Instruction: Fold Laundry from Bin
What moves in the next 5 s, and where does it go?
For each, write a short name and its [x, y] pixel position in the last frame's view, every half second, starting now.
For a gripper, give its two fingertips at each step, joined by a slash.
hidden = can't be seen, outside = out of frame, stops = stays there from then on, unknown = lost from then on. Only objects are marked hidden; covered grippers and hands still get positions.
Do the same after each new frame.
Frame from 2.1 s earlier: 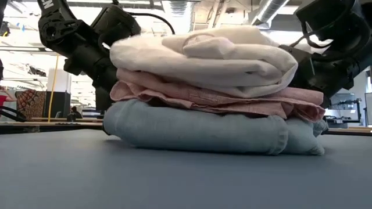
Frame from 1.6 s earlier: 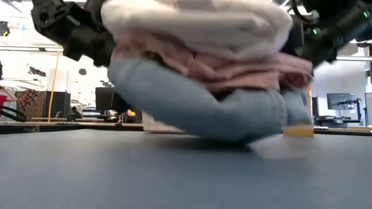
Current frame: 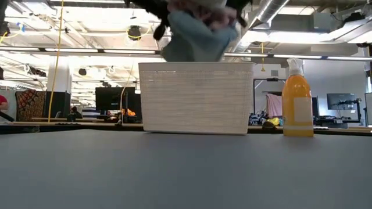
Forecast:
folded white garment: [205, 1] [193, 34] [188, 51] [187, 53] [186, 56] [185, 57] hidden hidden hidden hidden hidden
white mesh basket: [196, 98] [196, 96] [193, 94] [186, 92] [186, 92] [192, 95] stops
robot's left gripper: [194, 19]/[194, 19] [190, 61]/[191, 60] [174, 90]/[176, 89] [162, 82]/[164, 82] [175, 77]/[177, 76] [179, 62]/[180, 59] [170, 62]/[171, 61] [174, 53]/[174, 53] [192, 79]/[192, 79] [196, 83]/[196, 83] [187, 50]/[187, 50]
robot's right gripper: [205, 20]/[207, 22] [204, 64]/[205, 65] [206, 96]/[208, 96] [210, 100]/[211, 100] [218, 103]/[219, 103] [217, 103]/[219, 103] [217, 103]/[219, 103] [217, 103]/[219, 103] [217, 97]/[223, 97] [222, 77]/[223, 75] [228, 55]/[229, 56]

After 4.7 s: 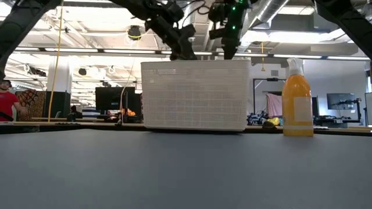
robot's left gripper: [197, 66]/[197, 66] [166, 44]/[166, 44] [142, 66]/[143, 65] [143, 68]/[149, 64] [141, 70]/[146, 67] [139, 50]/[144, 47] [155, 10]/[157, 2] outside [123, 29]/[120, 20] [98, 32]/[93, 22] [95, 44]/[91, 35]
robot's right gripper: [224, 66]/[225, 65] [238, 46]/[242, 48] [244, 63]/[251, 65] [243, 75]/[250, 76] [242, 74]/[246, 74] [243, 71]/[248, 72] [239, 40]/[243, 43] [243, 1]/[243, 5] [262, 34]/[262, 36] [278, 49]/[278, 50] [291, 54]/[291, 54]

